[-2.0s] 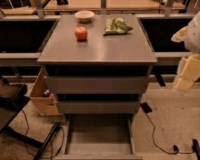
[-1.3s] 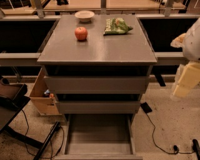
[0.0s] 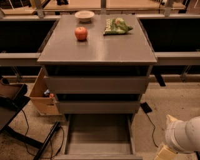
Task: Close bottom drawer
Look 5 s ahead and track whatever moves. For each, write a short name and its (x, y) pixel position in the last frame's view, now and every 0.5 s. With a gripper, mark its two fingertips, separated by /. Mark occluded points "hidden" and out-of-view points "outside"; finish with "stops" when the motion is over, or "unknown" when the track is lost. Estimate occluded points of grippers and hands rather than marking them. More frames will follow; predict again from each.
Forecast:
white gripper with yellow fingers: (167, 116)/(154, 159) (165, 114)/(153, 158) (165, 123)/(152, 159) (161, 138)/(149, 159) (155, 151)/(146, 159) (150, 158)/(144, 159) (149, 159)/(143, 159) (140, 159)/(139, 159) (134, 159)/(134, 159) (129, 159)/(129, 159) (125, 159)/(125, 159)

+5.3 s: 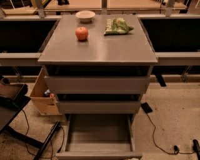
grey bottom drawer: (99, 135) (99, 134) (99, 131) (99, 129) (99, 126) (99, 123) (99, 120) (99, 118) (99, 116) (99, 116) (99, 114)
white gripper with yellow fingers: (122, 159)/(122, 159) (120, 159)/(120, 159) (119, 158)/(119, 159) (118, 154)/(118, 156) (117, 151)/(117, 152) (114, 145)/(114, 146) (113, 140)/(113, 142) (113, 137)/(113, 138) (113, 133)/(113, 135) (114, 133)/(114, 135) (116, 129)/(114, 141)

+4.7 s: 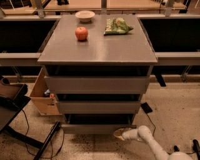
grey bottom drawer: (99, 116) (99, 113) (99, 112) stops
white gripper with yellow fingers: (114, 133)/(114, 135) (117, 127)/(114, 144) (117, 125)/(113, 147) (116, 126)/(112, 140) (111, 128)/(111, 129) (111, 127)/(111, 128) (111, 126)/(111, 128) (120, 128)/(120, 130) (146, 126)/(146, 128) (165, 123)/(165, 126) (172, 116)/(171, 120)

